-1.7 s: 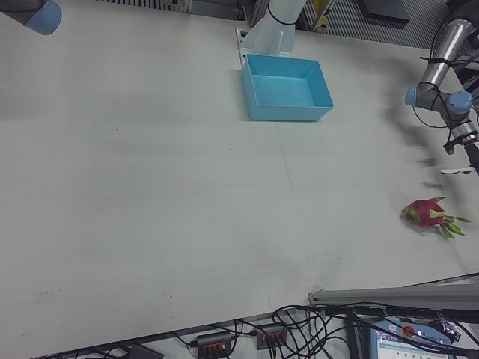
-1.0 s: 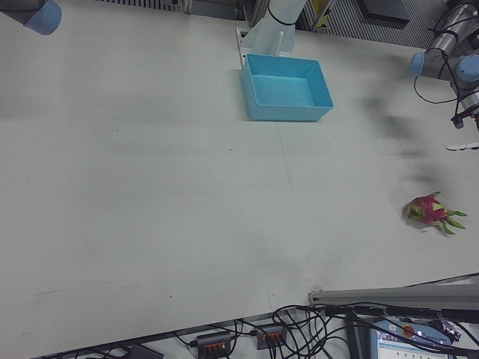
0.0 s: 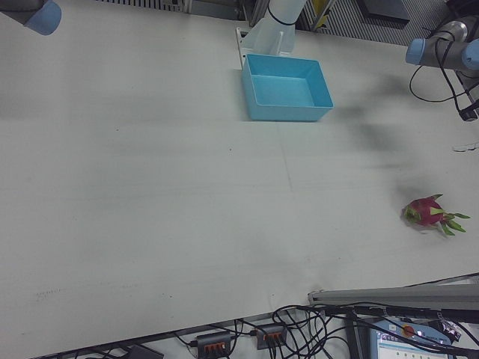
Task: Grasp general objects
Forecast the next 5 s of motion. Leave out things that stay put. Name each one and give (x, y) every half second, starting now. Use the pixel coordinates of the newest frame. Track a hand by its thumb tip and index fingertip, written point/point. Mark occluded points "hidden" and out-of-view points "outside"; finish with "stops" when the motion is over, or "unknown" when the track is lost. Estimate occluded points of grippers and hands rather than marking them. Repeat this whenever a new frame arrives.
white five-fingered robot hand: (452, 149)/(478, 183) (444, 154)/(478, 191) (434, 161)/(478, 200) (421, 175)/(473, 218) (409, 188)/(466, 233) (407, 191)/(445, 221) (405, 193)/(442, 225) (403, 194)/(446, 236) (402, 196)/(449, 242) (401, 197)/(447, 241) (400, 197)/(438, 235)

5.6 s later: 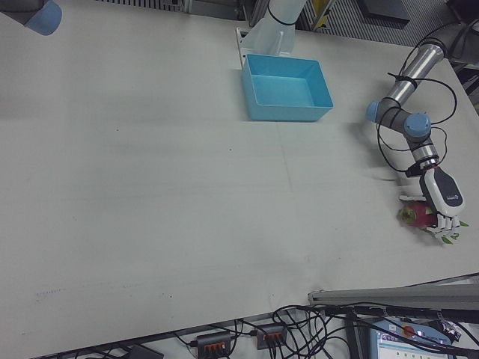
pink dragon fruit: (424, 216) (429, 213) (434, 211) (439, 208) (409, 183) (378, 157) (345, 120) (314, 83) (314, 69) (315, 55) (317, 47)
white five-fingered robot hand: (400, 197)/(427, 229) (405, 191)/(434, 226) (411, 185)/(440, 224) (417, 179)/(447, 221) (399, 159)/(412, 193) (380, 139)/(377, 165) (350, 104)/(340, 124) (320, 70)/(305, 83) (323, 59)/(307, 67) (325, 49)/(309, 52) (328, 44)/(312, 43)

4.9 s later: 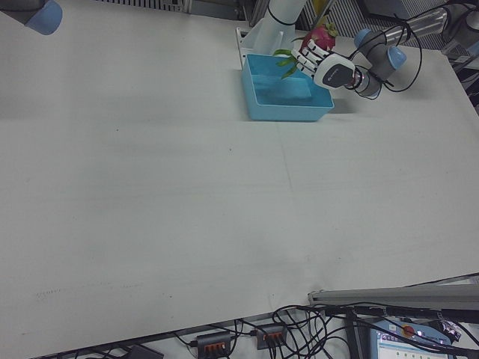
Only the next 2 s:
pink dragon fruit: (315, 45) (321, 53) (326, 61) (321, 71) (311, 81)
white five-fingered robot hand: (326, 42)/(311, 40) (332, 48)/(317, 50) (337, 55)/(324, 60) (337, 56)/(322, 60) (336, 56)/(317, 54)

